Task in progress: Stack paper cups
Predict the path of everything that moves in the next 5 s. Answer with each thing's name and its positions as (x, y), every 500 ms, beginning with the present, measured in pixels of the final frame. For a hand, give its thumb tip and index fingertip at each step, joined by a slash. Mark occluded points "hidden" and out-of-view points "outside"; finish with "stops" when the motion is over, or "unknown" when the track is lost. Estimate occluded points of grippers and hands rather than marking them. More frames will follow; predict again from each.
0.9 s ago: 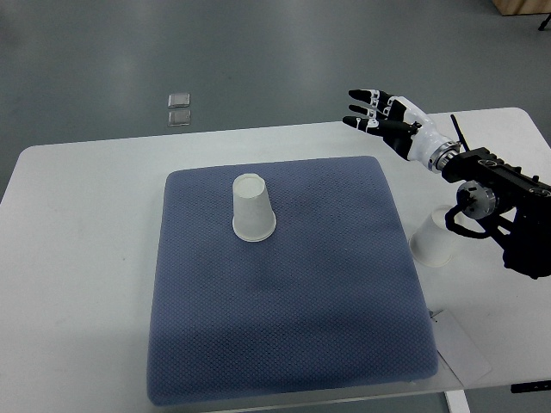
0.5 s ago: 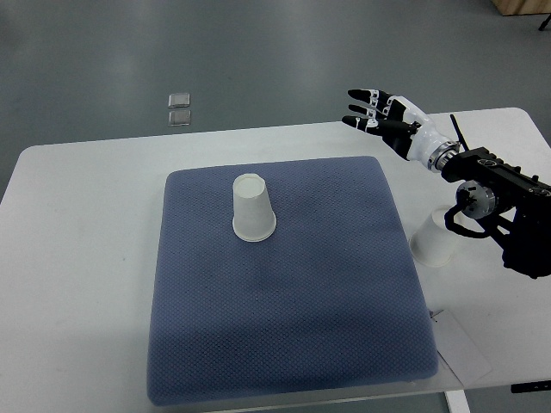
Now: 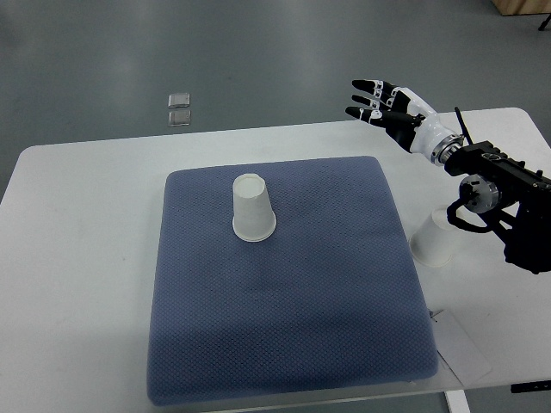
white paper cup: (437, 237) (437, 237) (437, 237) (437, 237) (437, 237) (437, 237) (437, 237) (437, 237) (437, 236) (438, 236) (406, 210)
five-fingered robot hand: (346, 110)/(352, 83) (350, 109)/(357, 82) (377, 109)/(375, 75) (417, 139)/(399, 104) (451, 187)/(418, 157) (463, 221)/(429, 195) (465, 232)/(431, 207) (463, 234)/(430, 209) (459, 238)/(427, 214) (455, 242)/(424, 219) (421, 217)/(390, 196)

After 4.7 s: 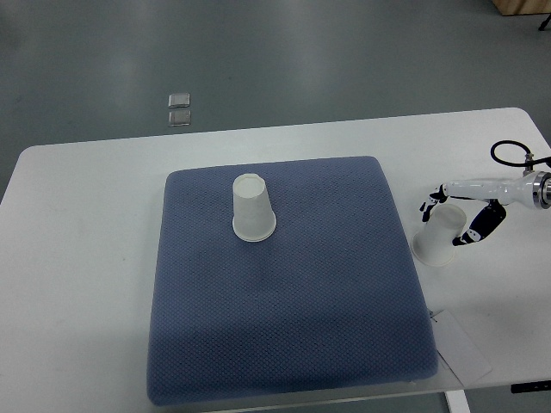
white paper cup: (438, 236) (384, 193) (330, 150) (281, 123) (249, 159) (249, 173) (250, 185) (252, 196) (253, 204) stops
five-fingered robot hand: (453, 243)/(424, 221) (398, 199)/(367, 179) (344, 156)/(311, 138) (293, 128)/(259, 111) (258, 163)/(225, 149) (257, 176)/(224, 163) (263, 188)/(228, 174) (287, 173)/(249, 154) (324, 121)/(297, 91) (380, 84)/(383, 52) (397, 103)/(408, 81)

